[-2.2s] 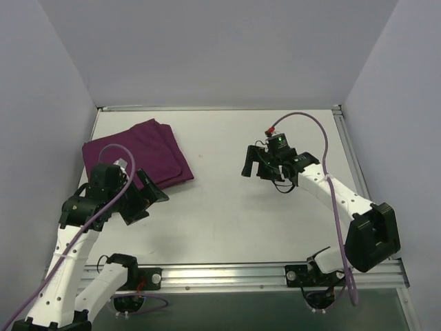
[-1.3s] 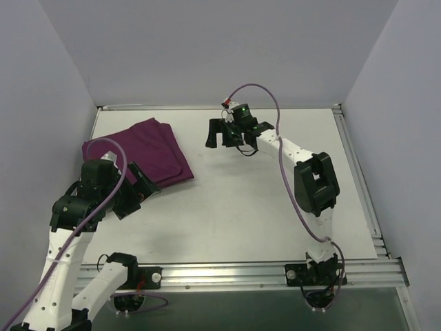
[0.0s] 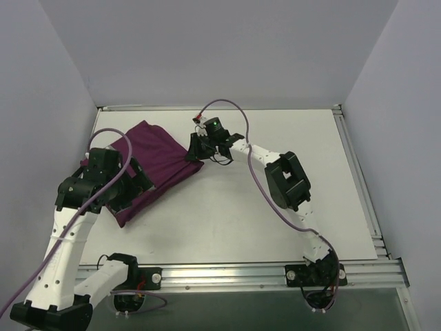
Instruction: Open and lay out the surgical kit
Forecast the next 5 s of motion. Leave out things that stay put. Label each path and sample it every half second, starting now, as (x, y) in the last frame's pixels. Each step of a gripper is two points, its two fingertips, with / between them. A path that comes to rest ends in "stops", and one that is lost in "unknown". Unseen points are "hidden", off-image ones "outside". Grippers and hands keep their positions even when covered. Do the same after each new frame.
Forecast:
purple cloth wrap: (141, 171) (177, 165) (206, 159) (214, 153) (222, 147) stops
left gripper: (154, 188)/(131, 206) (141, 181)/(132, 190) (145, 190)/(143, 192) (161, 168)/(158, 171) (176, 147)/(174, 149) (182, 147)/(172, 153) (187, 147)/(174, 152) (199, 144)/(187, 149) (218, 146)/(204, 148) (245, 151)/(235, 153) (254, 158)/(246, 163)
right gripper: (187, 159)/(191, 160) (223, 161)/(227, 162) (251, 166)/(255, 167) (256, 165)/(260, 166) (261, 163)/(265, 164) (260, 158)/(271, 162) (261, 155)/(275, 162) (261, 162)/(273, 167) (264, 163)/(268, 165) (261, 153)/(264, 154) (262, 148)/(266, 150)

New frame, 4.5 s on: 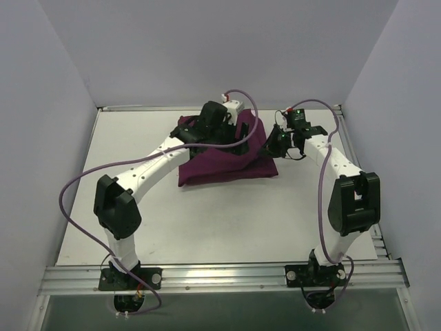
purple cloth wrap: (225, 147) (225, 147) (225, 148) (213, 151) (195, 156) (195, 155) (197, 155) (214, 155) (235, 155) (240, 155) (240, 155)
left gripper: (247, 152)/(237, 154) (254, 159)/(247, 163) (211, 146)/(206, 149) (155, 145)/(147, 150) (125, 164)/(107, 174) (135, 167)/(114, 178) (139, 167)/(117, 179) (147, 166)/(124, 176) (156, 164)/(132, 172) (167, 162)/(145, 165) (171, 161)/(154, 163)
right gripper: (260, 152)/(264, 154) (262, 147)/(266, 150) (258, 135)/(269, 142) (231, 143)/(246, 148) (192, 165)/(207, 161) (191, 164)/(205, 161) (219, 145)/(225, 145) (250, 133)/(258, 137) (278, 127)/(292, 133) (276, 133)/(295, 140) (274, 135)/(293, 142)

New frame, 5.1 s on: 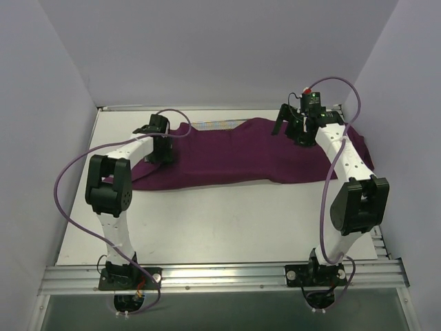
purple cloth wrap: (240, 155) (238, 155) (236, 155) (236, 154) (236, 154) (236, 154) (236, 154) (235, 154) (234, 152) (232, 152) (229, 156)
left gripper: (171, 161)/(156, 163) (160, 143)/(145, 145) (149, 126)/(135, 127) (146, 128)/(130, 131) (150, 144)/(128, 150) (153, 158)/(127, 166) (153, 158)/(127, 166) (153, 158)/(127, 167) (151, 159)/(128, 172) (153, 157)/(133, 173) (159, 149)/(144, 168)
right gripper: (274, 134)/(293, 141) (269, 129)/(288, 136) (264, 123)/(284, 131) (262, 118)/(280, 127) (262, 114)/(277, 124) (261, 112)/(274, 122) (259, 119)/(269, 127) (263, 122)/(267, 125) (267, 116)/(271, 119) (269, 126)/(273, 129) (280, 170)/(285, 173)

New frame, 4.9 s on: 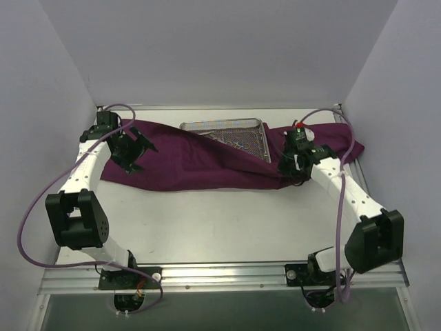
purple cloth wrap: (229, 156) (229, 157) (229, 158) (230, 158) (232, 160) (232, 161) (232, 161) (230, 162) (227, 163) (230, 176) (230, 186)
left gripper: (157, 151)/(142, 170) (169, 138)/(153, 156) (176, 133)/(164, 146) (173, 146)/(168, 150) (164, 161)/(160, 162) (160, 165)/(156, 167) (163, 167)/(158, 168) (156, 168)/(152, 169) (150, 169)/(146, 170) (144, 201)/(134, 209) (147, 199)/(125, 210)
right gripper: (280, 171)/(285, 173) (277, 164)/(289, 169) (276, 154)/(293, 162) (279, 140)/(294, 147) (280, 129)/(291, 135) (280, 128)/(287, 132) (284, 128)/(287, 130) (299, 129)/(303, 132) (316, 130)/(319, 133) (345, 167)/(357, 176) (334, 164)/(352, 176)

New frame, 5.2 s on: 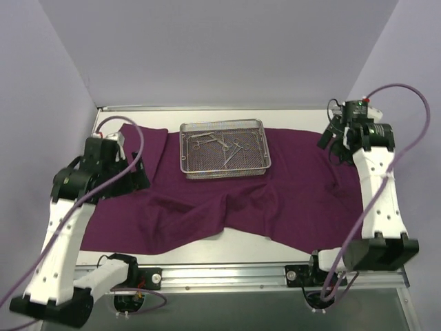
wire mesh tray of surgical instruments: (225, 148) (225, 148) (225, 148) (223, 149) (220, 148) (220, 148) (219, 147) (218, 147) (216, 147) (215, 143) (214, 141)
left gripper: (148, 185)/(122, 194) (148, 151)/(125, 158) (148, 155)/(129, 157) (136, 166)/(119, 164) (128, 162)/(112, 162) (128, 151)/(112, 156) (137, 150)/(121, 157) (149, 153)/(133, 159) (161, 156)/(145, 162) (151, 146)/(136, 155) (146, 138)/(126, 151)
right gripper: (320, 147)/(338, 158) (302, 145)/(325, 154) (292, 147)/(315, 155) (285, 151)/(307, 157) (282, 144)/(303, 151) (282, 136)/(303, 143) (277, 139)/(299, 145) (271, 147)/(293, 152) (265, 154)/(288, 158) (263, 144)/(286, 148) (270, 155)/(293, 160)

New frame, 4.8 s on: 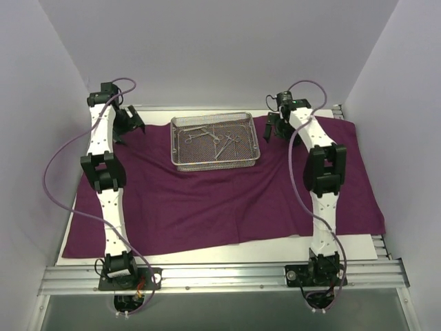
left gripper: (145, 133)/(126, 145) (149, 149)/(127, 161) (158, 161)/(135, 173) (157, 166)/(134, 179) (154, 169)/(131, 183) (155, 174)/(133, 187) (149, 181)/(128, 193) (143, 187)/(123, 198) (138, 186)/(119, 198) (135, 180)/(115, 192) (133, 173)/(115, 186)
right gripper: (267, 142)/(290, 146) (275, 179)/(300, 186) (275, 199)/(300, 208) (274, 212)/(299, 221) (261, 203)/(288, 208) (220, 220)/(245, 215) (208, 213)/(232, 208) (197, 205)/(221, 200) (203, 185)/(227, 183) (223, 154)/(245, 158) (250, 121)/(270, 131)

